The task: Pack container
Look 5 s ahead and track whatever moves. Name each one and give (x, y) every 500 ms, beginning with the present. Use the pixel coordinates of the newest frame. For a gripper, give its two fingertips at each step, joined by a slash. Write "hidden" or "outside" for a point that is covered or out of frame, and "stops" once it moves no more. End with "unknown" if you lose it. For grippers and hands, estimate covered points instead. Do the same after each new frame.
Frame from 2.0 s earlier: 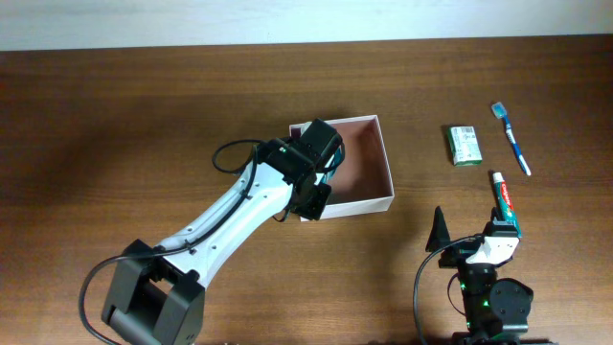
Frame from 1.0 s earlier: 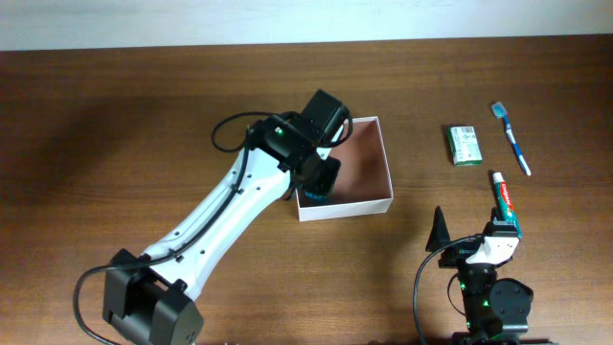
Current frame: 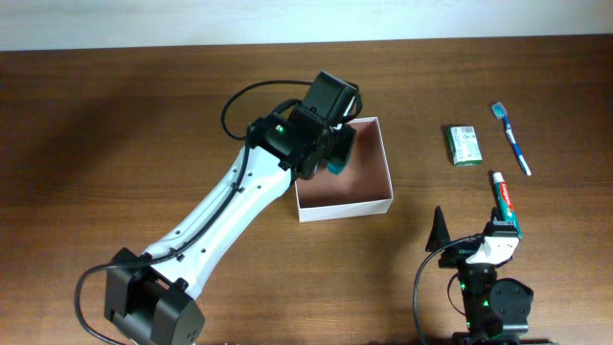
robot's left gripper: (327, 132)/(340, 137) (327, 126)/(340, 131) (323, 120)/(337, 124) (323, 121)/(337, 125) (323, 121)/(337, 126) (323, 118)/(339, 123) (323, 114)/(340, 119) (320, 80)/(348, 89) (169, 100)/(228, 97) (96, 134)/(155, 111) (98, 179)/(150, 152)

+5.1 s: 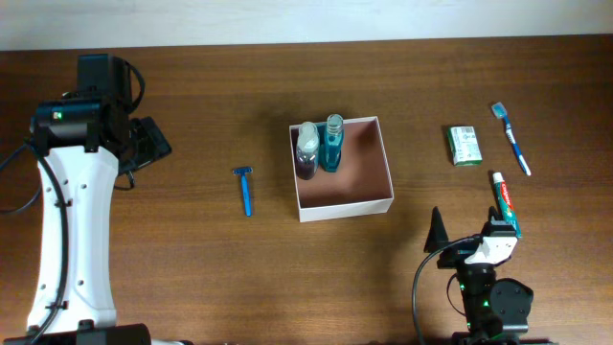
robot's right gripper: (437, 209)/(486, 209) (403, 224)/(446, 203) (418, 228)/(473, 191) (462, 138)/(523, 114) (481, 108)/(538, 97) (523, 106)/(573, 114) (492, 110)/(536, 115) (457, 130)/(501, 126) (456, 136)/(499, 134) (446, 141)/(487, 140) (444, 145)/(484, 144)

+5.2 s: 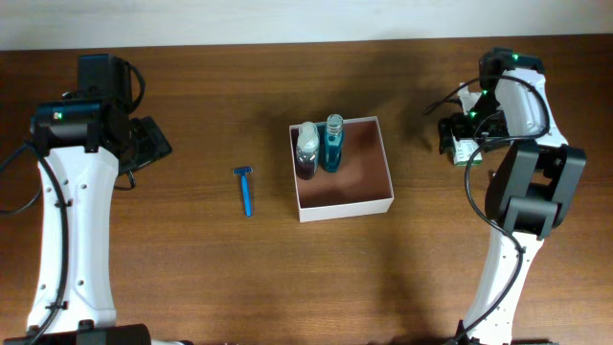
green and white soap box: (464, 146) (464, 146) (464, 146) (464, 146) (464, 146) (464, 146) (467, 145) (468, 142) (466, 108) (448, 137) (395, 154)
robot's right gripper: (442, 152)/(481, 151) (441, 148)/(480, 147) (440, 146)/(479, 144) (443, 147)/(482, 145) (443, 148)/(482, 145) (447, 149)/(477, 146) (453, 149)/(471, 147) (457, 141)/(471, 142) (453, 105)/(469, 109) (428, 143)/(447, 144) (373, 157)/(391, 157)

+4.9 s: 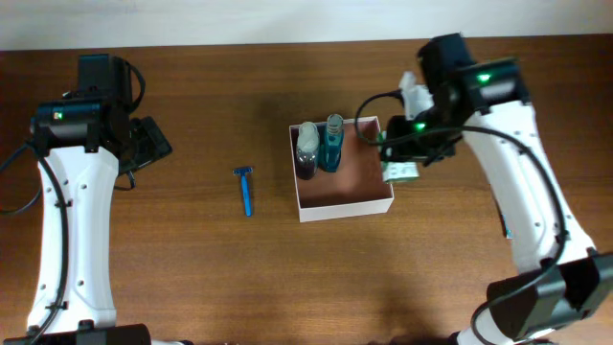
green and white soap box: (397, 157) (384, 144) (375, 155) (365, 161) (363, 167) stops
robot's right gripper: (380, 157)/(398, 157) (371, 144)/(389, 143) (362, 156)/(381, 156) (351, 161)/(371, 161) (349, 165)/(371, 165) (367, 158)/(394, 159) (443, 140)/(479, 144) (478, 184)/(525, 195) (507, 190)/(553, 210) (496, 202)/(540, 213) (493, 190)/(537, 194)

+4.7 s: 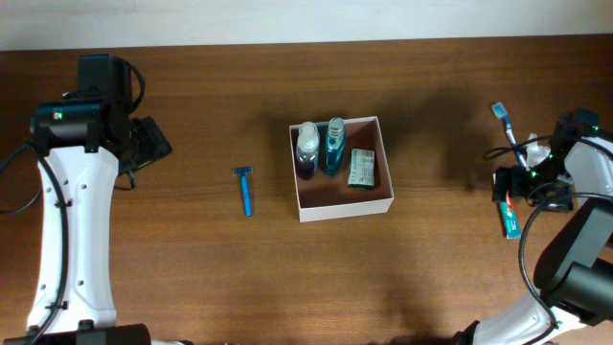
teal and red toothpaste tube: (506, 205) (506, 205) (506, 205) (506, 205) (506, 205) (506, 205) (506, 201) (507, 190) (469, 155) (399, 151) (339, 176)
robot's right gripper: (494, 199)/(539, 208) (490, 187)/(534, 189) (487, 191)/(529, 193) (482, 198)/(523, 200) (480, 200)/(521, 202) (491, 200)/(511, 201) (497, 205)/(502, 206) (504, 191)/(507, 192) (473, 141)/(476, 142) (386, 126)/(392, 127) (351, 132)/(382, 132)

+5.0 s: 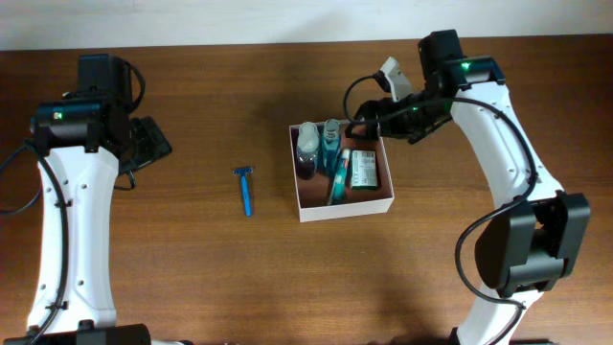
robot's right gripper: (349, 133)/(380, 132) (421, 113)/(452, 124) (498, 111)/(532, 129) (522, 107)/(571, 111) (507, 125)/(552, 124) (495, 136)/(536, 135) (492, 142)/(532, 140) (501, 146)/(540, 145) (494, 147)/(531, 145) (511, 146)/(516, 146) (503, 152)/(503, 152)

